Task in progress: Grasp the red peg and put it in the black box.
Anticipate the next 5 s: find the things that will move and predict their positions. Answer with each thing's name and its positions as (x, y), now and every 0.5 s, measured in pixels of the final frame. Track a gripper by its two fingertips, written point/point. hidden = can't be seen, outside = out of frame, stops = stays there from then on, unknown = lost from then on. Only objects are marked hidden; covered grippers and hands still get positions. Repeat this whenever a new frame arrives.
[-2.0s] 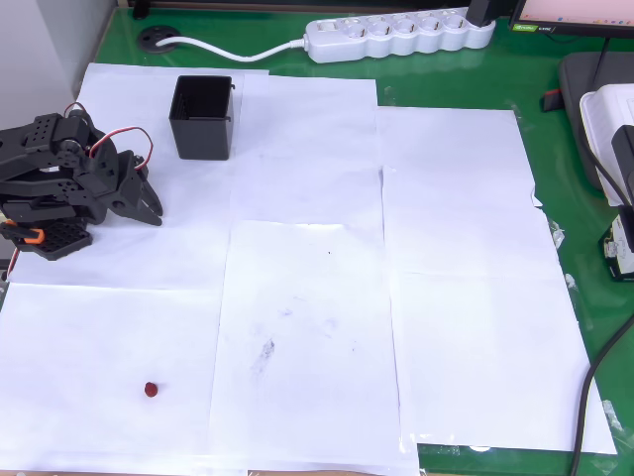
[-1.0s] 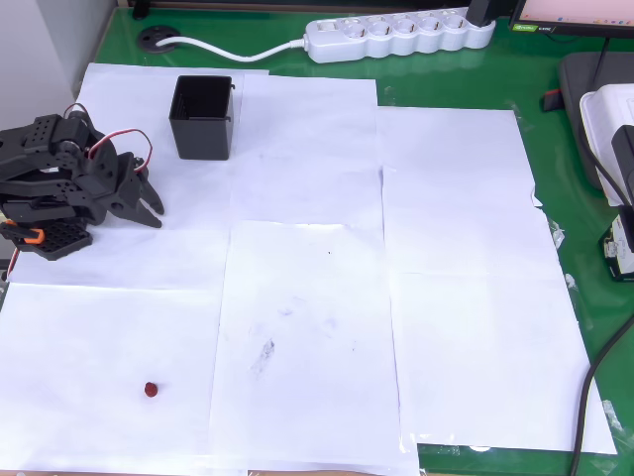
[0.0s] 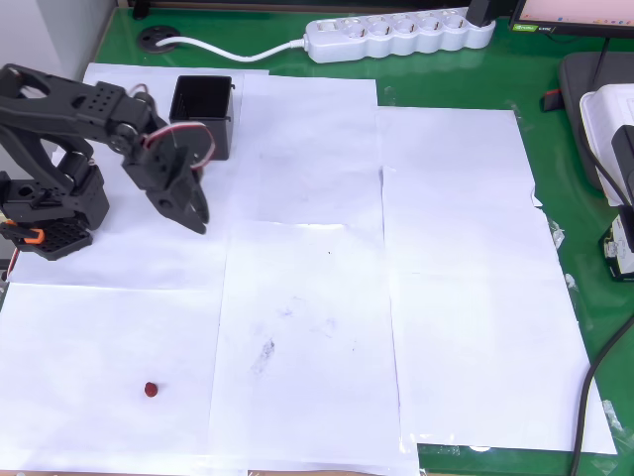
black robot gripper: (204, 232)/(207, 221) (189, 274)/(195, 263) (208, 293)/(215, 282) (192, 309)/(199, 299) (177, 326)/(185, 317) (158, 343)/(167, 334) (134, 360)/(145, 352) (119, 370)/(132, 363) (102, 381)/(145, 364) (121, 382)/(168, 356) (129, 387)/(175, 361)

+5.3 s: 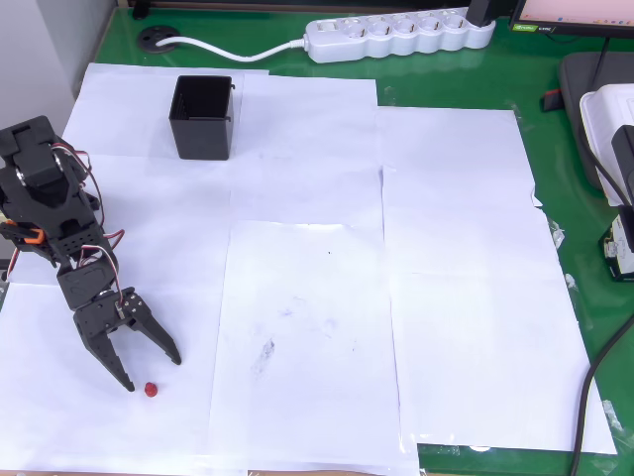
red peg: (151, 390) (151, 390) (151, 390) (151, 390) (149, 390) (160, 384) (223, 328) (307, 165) (234, 89) hidden hidden
black robot gripper: (133, 390)/(179, 363) (134, 392)/(181, 365) (138, 395)/(183, 370) (141, 399)/(177, 379) (140, 399)/(161, 388) (153, 390)/(168, 380) (218, 335)/(230, 321) (305, 174)/(312, 158) (232, 98)/(236, 83) (199, 74)/(201, 59) (206, 84)/(208, 69)

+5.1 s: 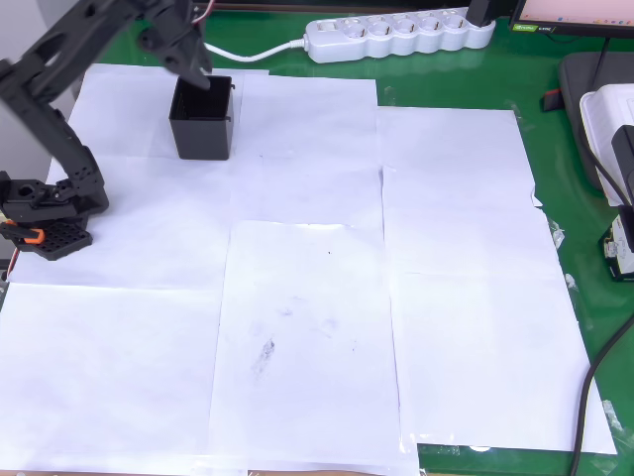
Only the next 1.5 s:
black robot gripper: (208, 87)/(210, 71) (167, 206)/(170, 194) (158, 228)/(160, 218) (157, 234)/(160, 224)

